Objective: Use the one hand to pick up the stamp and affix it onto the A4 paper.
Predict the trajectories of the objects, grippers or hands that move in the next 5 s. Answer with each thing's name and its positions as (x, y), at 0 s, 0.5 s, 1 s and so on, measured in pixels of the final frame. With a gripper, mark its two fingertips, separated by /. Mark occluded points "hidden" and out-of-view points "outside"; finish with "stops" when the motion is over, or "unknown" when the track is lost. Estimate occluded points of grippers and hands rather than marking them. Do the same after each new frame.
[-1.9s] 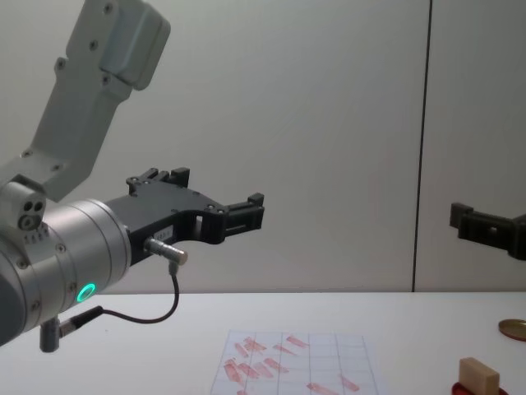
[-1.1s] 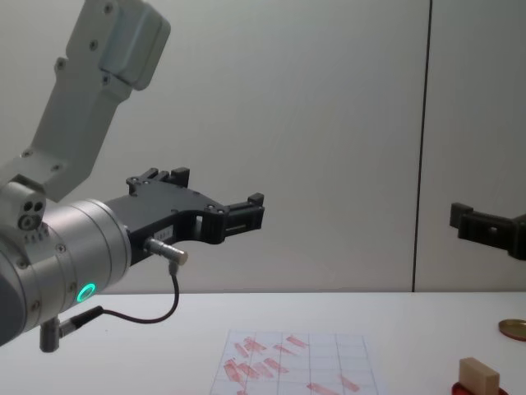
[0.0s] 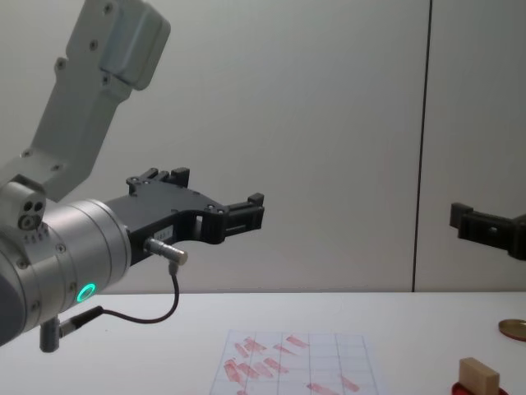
wooden block stamp: (479, 378) (479, 378) (479, 378) (479, 378) (479, 378) (479, 378) (480, 378) (481, 379) (482, 379) (481, 367) (459, 337)
robot's right gripper: (449, 215)/(522, 204) (450, 216)/(522, 204) (457, 252)/outside (454, 292)/(520, 276) (456, 317)/(520, 302) (461, 346)/(524, 333) (460, 366)/(512, 355) (471, 375)/(494, 369) (478, 382)/(492, 378) (482, 382)/(496, 379) (465, 328)/(479, 325)

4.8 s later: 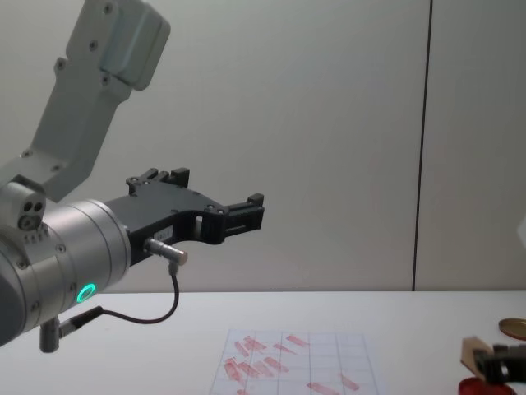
wooden block stamp: (479, 358) (430, 306) (384, 299) (362, 341) (358, 364) (357, 381) (359, 389) (362, 389) (360, 362) (354, 307) (365, 246)
robot's right gripper: (475, 357)/(489, 354) (432, 290)/(446, 287) (377, 296)/(391, 291) (356, 344)/(369, 338) (353, 376)/(366, 370) (353, 392)/(366, 386) outside outside outside (342, 323)/(355, 318) (350, 256)/(364, 253)

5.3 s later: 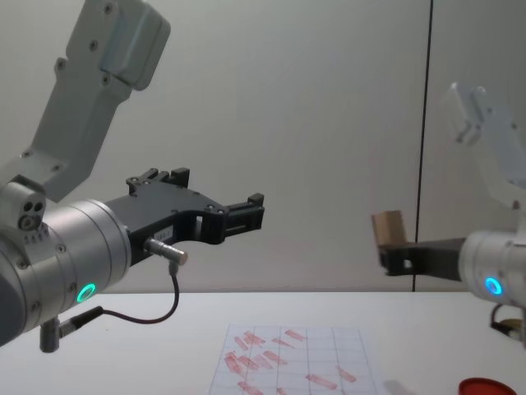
wooden block stamp: (390, 233) (453, 273) (487, 315) (491, 342) (492, 350) (488, 361) (485, 371) (488, 379) (494, 384) stops
robot's right gripper: (381, 253)/(395, 251) (445, 292)/(460, 290) (479, 340)/(495, 339) (481, 367)/(497, 367) (483, 374)/(500, 374) (475, 383)/(492, 384) (467, 384)/(483, 384) (461, 381)/(502, 382) (445, 365)/(514, 368) (440, 320)/(508, 323) (447, 268)/(516, 268)

